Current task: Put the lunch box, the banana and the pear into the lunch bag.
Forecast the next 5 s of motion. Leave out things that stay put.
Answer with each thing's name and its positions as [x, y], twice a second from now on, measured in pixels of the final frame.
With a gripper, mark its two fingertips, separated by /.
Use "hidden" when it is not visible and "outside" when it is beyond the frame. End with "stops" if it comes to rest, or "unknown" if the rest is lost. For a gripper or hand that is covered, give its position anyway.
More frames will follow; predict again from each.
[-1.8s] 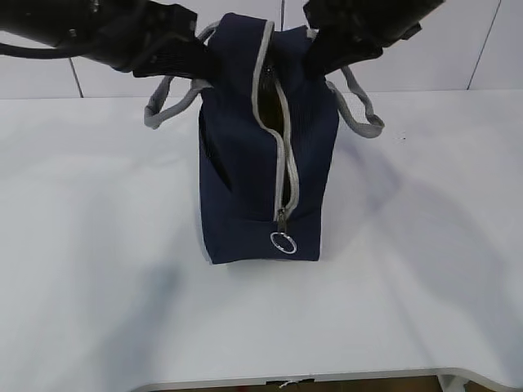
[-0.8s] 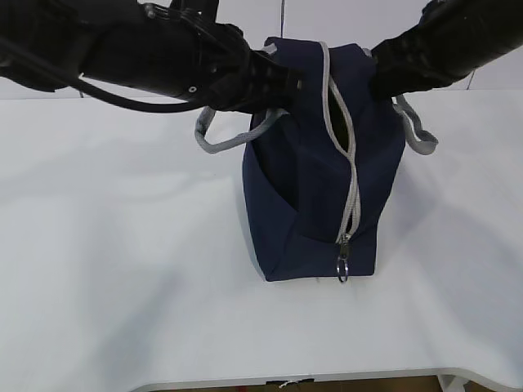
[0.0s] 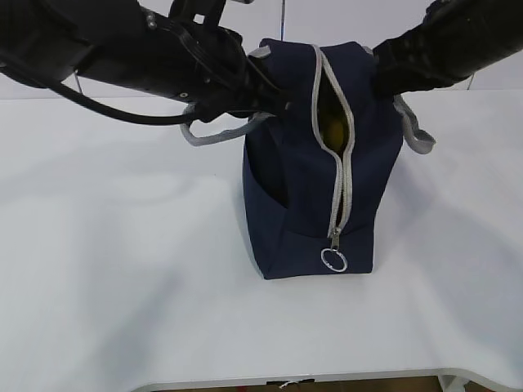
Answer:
robot's right gripper: [372, 89]/[374, 89] [361, 65]/[384, 61] [414, 40]/[438, 29] [460, 138]/[483, 122] [472, 255]/[489, 225] [442, 342]/[448, 293] [380, 316]/[384, 275] [358, 294]/[364, 259] [346, 289]/[354, 259] [340, 281]/[348, 252] [330, 281]/[337, 254]

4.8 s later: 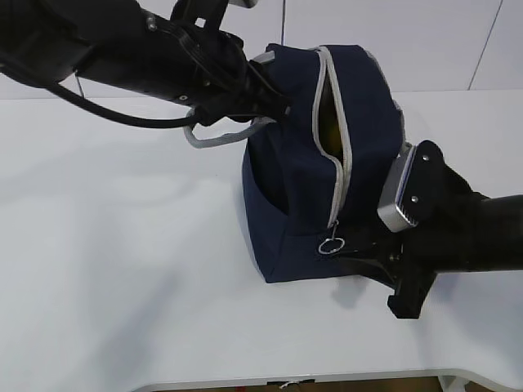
robot's right gripper: [336, 266]/[345, 238] [327, 284]/[335, 257] [317, 278]/[324, 254] [317, 273]/[322, 256] [322, 265]/[322, 264] [334, 261]/[334, 259] [343, 264]/[344, 263] [350, 251]/[350, 250] [362, 240]/[362, 238] [370, 204]/[371, 203] [381, 164]/[381, 163]

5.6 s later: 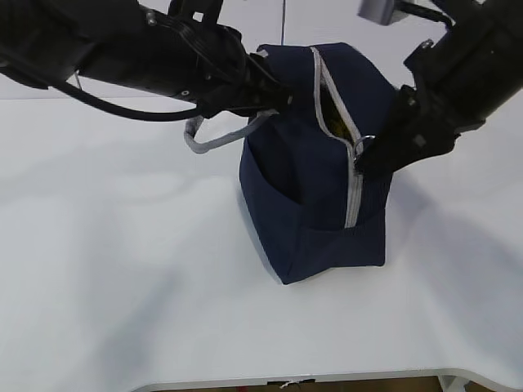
navy and white lunch bag: [317, 158] [314, 165] [312, 166] [311, 166] [311, 167] [312, 167] [313, 167] [315, 167] [315, 168] [315, 169] [313, 172]
robot's left gripper: [283, 94]/[289, 96] [239, 81]/[274, 85] [200, 86]/[238, 84] [242, 141]/[279, 148] [273, 185]/[303, 206] [284, 192]/[292, 198] [288, 195]/[288, 195] [288, 194]/[288, 194] stops
robot's right gripper: [362, 172]/[362, 172] [358, 186]/[358, 185] [356, 185]/[357, 184] [348, 183]/[348, 182] [342, 183]/[342, 182] [342, 183]/[342, 182] [344, 177]/[344, 176] [347, 130]/[348, 130] [341, 125]/[342, 125] [343, 78]/[344, 78] [339, 85]/[340, 85]

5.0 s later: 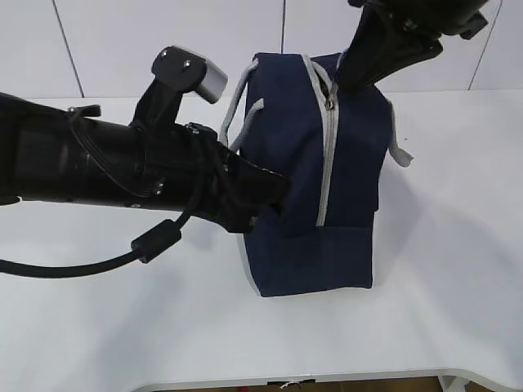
navy and white lunch bag: [314, 172] [309, 172] [308, 174] [309, 180] [310, 182] [311, 182] [310, 182] [306, 182] [303, 181] [293, 178] [280, 172]
robot's left gripper: [286, 191]/[286, 191] [283, 192]/[283, 192] [275, 212]/[275, 212] [272, 221]/[272, 221] [273, 222]/[273, 222] [274, 222]/[274, 222] [274, 222]/[274, 222] [274, 222]/[274, 222] [262, 219]/[262, 219] [229, 208]/[229, 208] [202, 180]/[202, 180]
robot's right gripper: [341, 85]/[343, 85] [319, 80]/[320, 80] [321, 64]/[322, 64] [314, 58]/[315, 58] [310, 47]/[311, 48] [303, 45]/[304, 45] [304, 56]/[305, 56] [303, 64]/[304, 65] [312, 64]/[313, 64] [326, 57]/[327, 57] [343, 72]/[344, 72]

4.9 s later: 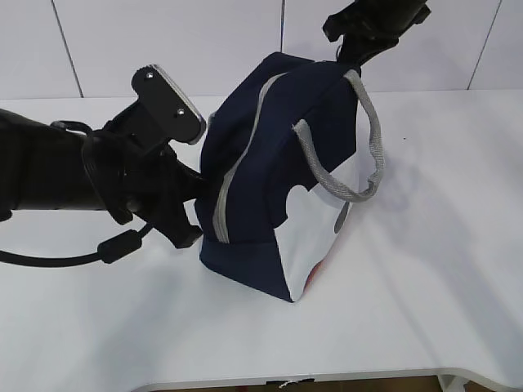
navy and white lunch bag: [282, 175] [269, 159] [259, 155] [264, 157] [264, 157] [265, 157] [266, 158] [264, 158] [254, 157] [246, 156] [242, 155]
robot's left gripper: [205, 188]/[206, 188] [168, 131]/[168, 131] [174, 104]/[174, 104] [183, 109]/[183, 109] [182, 109]/[182, 109] [182, 109]/[182, 109] [182, 109]/[182, 109] [180, 110]/[180, 110] [168, 108]/[168, 108] [151, 104]/[151, 104] [152, 104]/[152, 104]
robot's right gripper: [340, 68]/[341, 67] [361, 93]/[362, 93] [363, 122]/[364, 122] [372, 128]/[374, 128] [396, 108]/[397, 108] [387, 114]/[389, 115] [397, 114]/[398, 115] [389, 149]/[390, 149] [389, 164]/[391, 164] [355, 194]/[357, 194] [356, 191]/[362, 192]

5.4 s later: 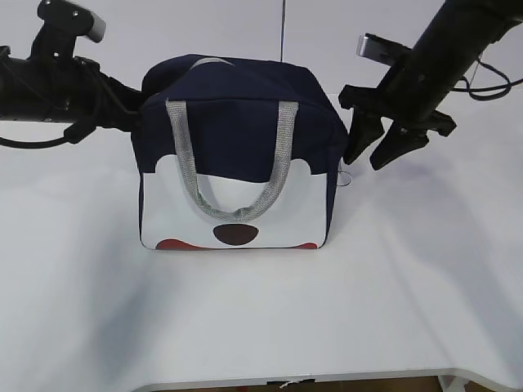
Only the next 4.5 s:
robot's left gripper: [151, 104]/[151, 104] [155, 107]/[155, 108] [154, 117]/[156, 119] [135, 101]/[144, 122] [99, 86]/[98, 120] [37, 20]/[38, 63] outside outside stops
robot's right gripper: [344, 161]/[370, 166] [372, 110]/[395, 104] [395, 100]/[406, 81] [394, 100]/[404, 80] [399, 86]/[410, 66] [441, 8]/outside outside outside stops

